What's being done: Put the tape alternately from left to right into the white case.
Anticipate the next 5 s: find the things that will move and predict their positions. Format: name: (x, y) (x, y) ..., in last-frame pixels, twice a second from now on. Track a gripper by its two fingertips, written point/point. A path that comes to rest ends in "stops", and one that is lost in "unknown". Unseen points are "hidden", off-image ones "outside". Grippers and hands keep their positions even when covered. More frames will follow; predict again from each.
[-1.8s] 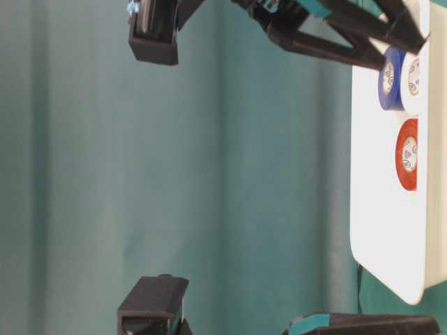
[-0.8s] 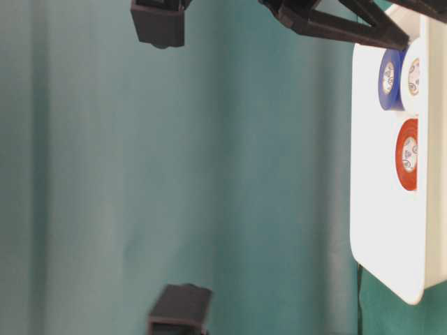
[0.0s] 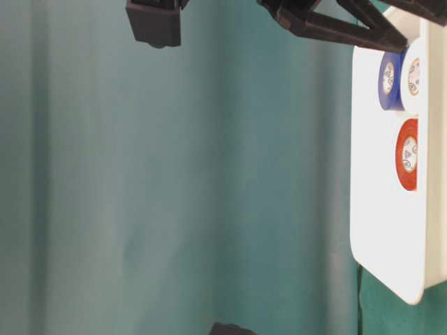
black tape roll: hidden hidden hidden hidden hidden (432, 334) (404, 325) (386, 288) (375, 250) (376, 241) (389, 236)
robot's left gripper: outside outside outside outside outside outside outside (375, 293)/(377, 294) (377, 247)/(379, 247) (380, 235)/(382, 235) (379, 234)/(381, 234)

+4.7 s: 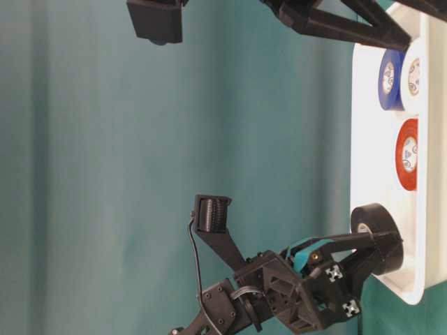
black tape roll: (377, 239) (397, 234) (410, 230) stops
robot's left gripper: (380, 235)/(382, 235) (379, 234)/(382, 234) (369, 231)/(393, 236) (367, 230)/(392, 235) (369, 248)/(397, 263) (411, 292)/(445, 318) (442, 329)/outside (444, 330)/outside stops
robot's right gripper: (439, 18)/(397, 48) (439, 18)/(397, 48) (438, 18)/(397, 48) (439, 18)/(397, 48) (439, 18)/(397, 48) (438, 18)/(397, 48) (439, 18)/(397, 48) (438, 18)/(396, 48) outside/(404, 46) outside/(437, 35) outside

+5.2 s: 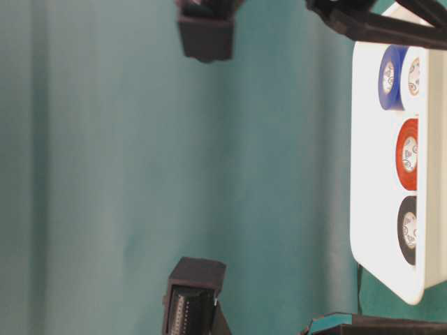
teal tape roll: hidden hidden hidden hidden (443, 70) (421, 80) (384, 98) (346, 119) (338, 135) (348, 138) (354, 143)
robot's right gripper: outside outside outside outside outside outside/(432, 64) (388, 106)/(377, 107) (344, 133)/(337, 129) (340, 154)/(334, 147) (350, 156)/(344, 149) (352, 158)/(346, 151)

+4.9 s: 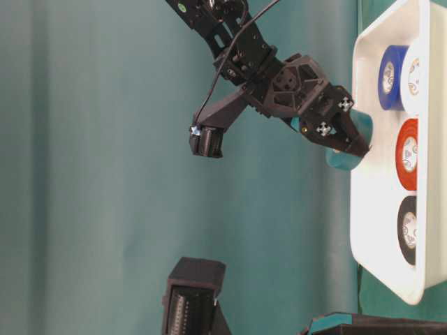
teal tape roll: (350, 140) (370, 157) (390, 174) stops
robot's left gripper: (445, 331)/outside (446, 331)/outside (445, 331)/outside (446, 332)/outside (446, 332)/outside (446, 331)/outside outside outside outside outside outside
robot's right gripper: (352, 158)/(346, 151) (357, 166)/(341, 145) (358, 166)/(340, 145) (381, 153)/(358, 136) (386, 145)/(360, 134) (416, 128)/(379, 130) outside/(411, 97) outside/(408, 85) outside/(408, 85) outside/(408, 85) outside/(419, 73)

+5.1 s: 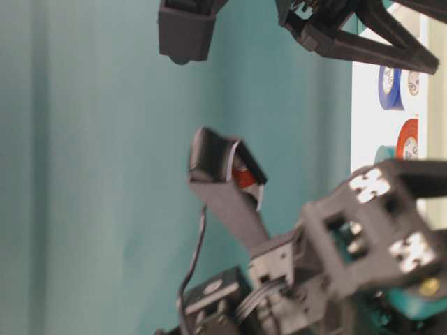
robot's left gripper: outside outside outside outside outside outside outside outside (404, 241)/(405, 237) (361, 245)/(362, 241) (345, 248)/(344, 244)

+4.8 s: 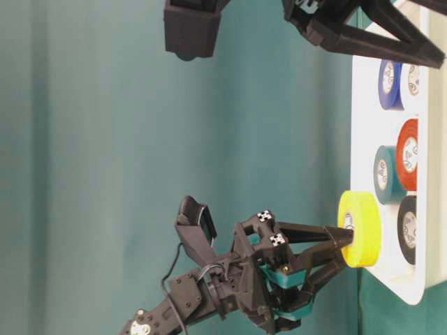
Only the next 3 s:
yellow tape roll: (360, 229) (361, 227) (361, 211) (370, 214) (379, 218) stops
robot's left gripper: (345, 244)/(344, 240) (347, 242)/(346, 238) (345, 228)/(345, 224) (341, 223)/(341, 220) (342, 232)/(342, 211) (333, 228)/(333, 207) (345, 210)/(346, 190)

